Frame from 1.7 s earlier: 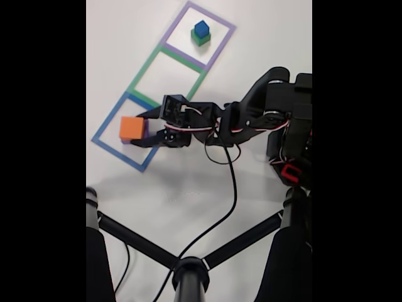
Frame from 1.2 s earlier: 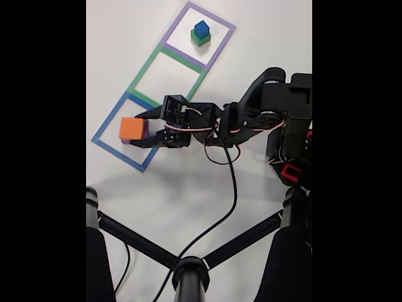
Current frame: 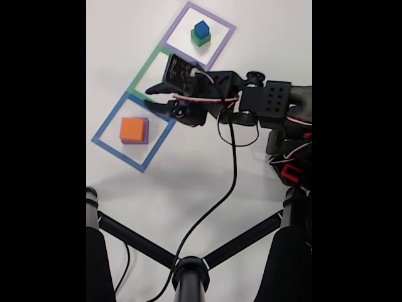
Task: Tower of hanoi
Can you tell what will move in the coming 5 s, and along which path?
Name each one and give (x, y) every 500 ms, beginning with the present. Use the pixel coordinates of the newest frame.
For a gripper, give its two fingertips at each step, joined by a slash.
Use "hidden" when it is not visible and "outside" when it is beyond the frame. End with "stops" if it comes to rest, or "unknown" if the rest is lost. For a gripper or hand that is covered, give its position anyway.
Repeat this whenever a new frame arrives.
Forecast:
black robot gripper: (144, 102)/(146, 92) (211, 61)/(216, 53) (256, 27)/(263, 21) (235, 23)/(257, 11) (209, 28)/(236, 13) (200, 32)/(226, 16) (192, 35)/(217, 20) (189, 33)/(213, 20) (191, 31)/(210, 20) (193, 29)/(208, 20) (195, 25)/(208, 17)

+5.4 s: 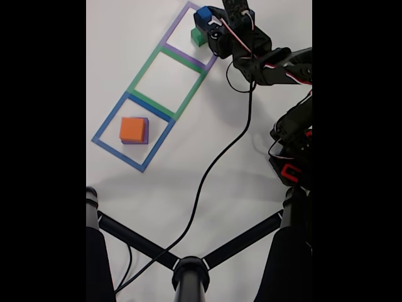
small blue cube: (204, 14) hidden (226, 14) (224, 38) (206, 55) (187, 71) (177, 79) (172, 79) stops
black robot gripper: (195, 14)/(207, 7) (200, 1)/(211, 0) (215, 23)/(229, 10) (212, 48)/(226, 30) (195, 62)/(207, 46) (178, 76)/(188, 63) (168, 82)/(178, 70) (163, 82)/(172, 70) (164, 84)/(172, 72) (158, 87)/(171, 67) (165, 78)/(178, 57)

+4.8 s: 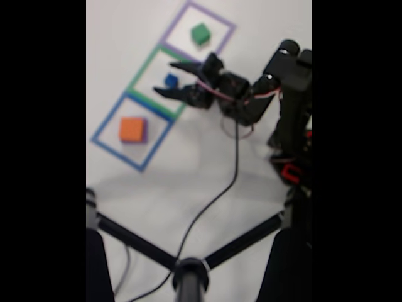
black robot gripper: (154, 89)/(170, 64) (181, 61)/(191, 47) (216, 36)/(223, 29) (237, 29)/(249, 22) (221, 37)/(242, 27) (208, 39)/(233, 27) (197, 40)/(221, 26) (190, 40)/(216, 25) (188, 40)/(213, 26) (188, 37)/(207, 26) (189, 36)/(206, 26)

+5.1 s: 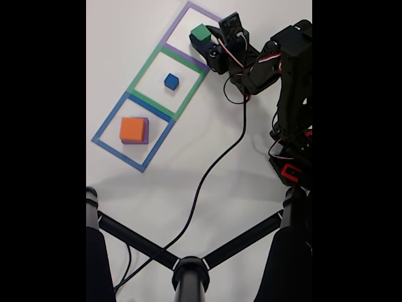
green cube: (201, 34) (201, 8) (205, 21) (208, 62) (197, 91) (157, 107) (141, 116) (136, 121) (131, 122) stops
black robot gripper: (190, 36)/(207, 26) (188, 13)/(205, 1) (194, 30)/(209, 13) (195, 76)/(210, 50) (186, 105)/(195, 78) (148, 119)/(154, 95) (132, 127)/(138, 105) (127, 131)/(132, 110) (122, 133)/(127, 112) (120, 134)/(125, 112) (122, 140)/(127, 113)

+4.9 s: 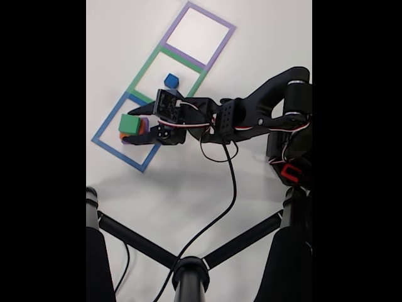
black robot gripper: (122, 139)/(128, 113) (120, 134)/(125, 107) (122, 92)/(125, 81) (197, 57)/(202, 48) (218, 52)/(225, 43) (195, 68)/(211, 50) (178, 83)/(196, 61) (171, 87)/(188, 64) (164, 91)/(181, 68) (162, 91)/(176, 71) (163, 88)/(174, 74)

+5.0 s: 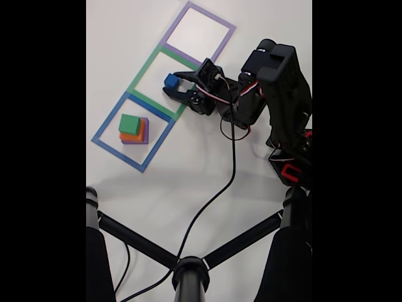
small blue cube: (171, 82) (173, 80) (166, 64) (171, 49) (195, 78) (177, 94) (146, 111) (137, 115) (130, 117) (128, 118) (127, 119)
black robot gripper: (163, 89)/(174, 74) (166, 85)/(174, 74) (160, 69)/(169, 58) (163, 59)/(175, 42) (187, 91)/(197, 68) (170, 107)/(177, 85) (139, 121)/(145, 102) (130, 123)/(135, 106) (124, 125)/(128, 109) (122, 127)/(126, 110) (121, 129)/(125, 111)

